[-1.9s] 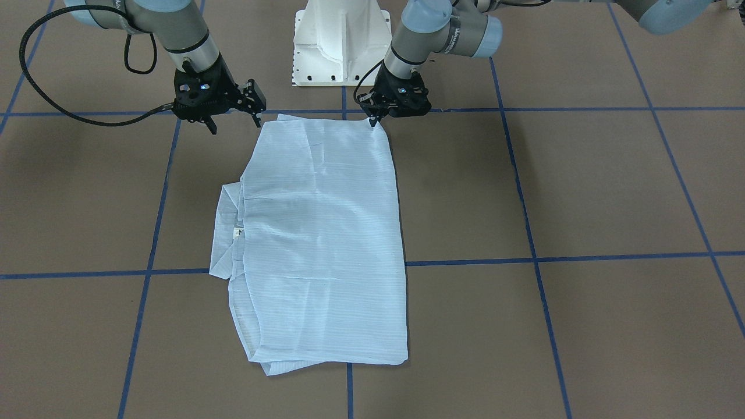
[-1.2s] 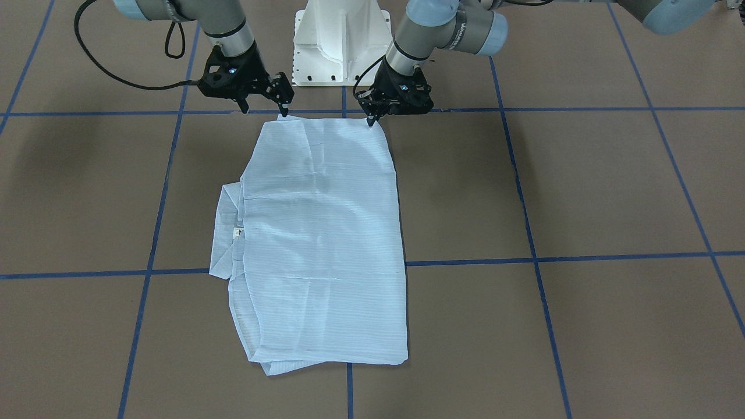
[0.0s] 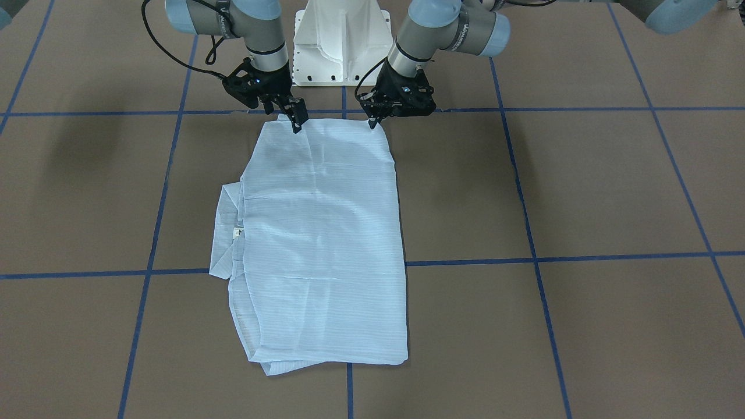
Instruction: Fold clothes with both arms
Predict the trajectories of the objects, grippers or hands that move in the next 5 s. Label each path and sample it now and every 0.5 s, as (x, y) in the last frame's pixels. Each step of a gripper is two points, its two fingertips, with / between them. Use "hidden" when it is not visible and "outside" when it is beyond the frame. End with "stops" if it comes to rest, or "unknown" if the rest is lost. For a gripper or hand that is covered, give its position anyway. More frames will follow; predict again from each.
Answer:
light blue shirt: (317, 246) (317, 246) (317, 246) (317, 246) (316, 244) (316, 243) (316, 241) (321, 219) (329, 190) (338, 161) (339, 179)
robot's left gripper: (372, 128)/(372, 128) (372, 128)/(372, 128) (372, 128)/(372, 128) (373, 129)/(373, 129) (373, 130)/(373, 130) (373, 130)/(373, 130) (368, 114)/(368, 114) (366, 66)/(366, 66) (375, 24)/(375, 24) (380, 43)/(380, 43) (398, 102)/(397, 102)
robot's right gripper: (297, 131)/(272, 114) (296, 132)/(271, 115) (294, 130)/(276, 118) (295, 128)/(278, 117) (289, 124)/(286, 122) (288, 125)/(288, 125) (291, 119)/(291, 119) (301, 86)/(301, 86) (303, 46)/(303, 46) (298, 62)/(298, 62) (299, 107)/(299, 107)

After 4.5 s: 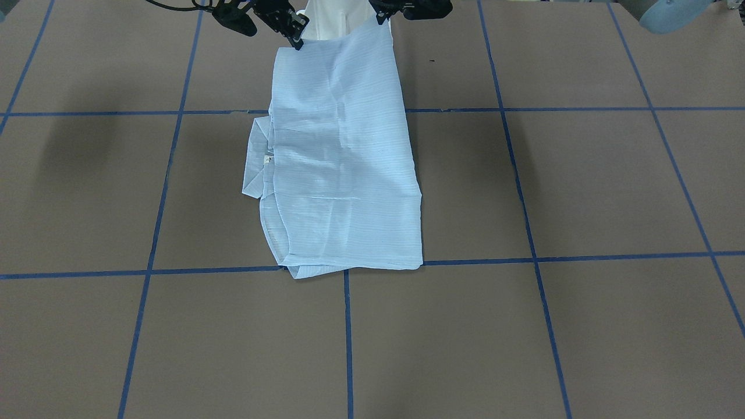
light blue shirt: (338, 161) (339, 179) (340, 197) (341, 208) (341, 212) stops
robot's left gripper: (380, 43)/(380, 43) (398, 102)/(397, 102) (405, 173)/(405, 173) (421, 215)/(421, 215) (423, 238)/(423, 238) (424, 241)/(423, 241) (432, 240)/(416, 243) (475, 248)/(439, 256) (592, 263)/(550, 264) (717, 223)/(666, 216) outside/(710, 178)
robot's right gripper: (298, 62)/(298, 62) (299, 107)/(299, 107) (291, 170)/(290, 170) (303, 218)/(303, 218) (307, 244)/(307, 244) (317, 260)/(317, 260) (321, 264)/(310, 262) (302, 278)/(258, 272) (155, 294)/(99, 298) outside outside

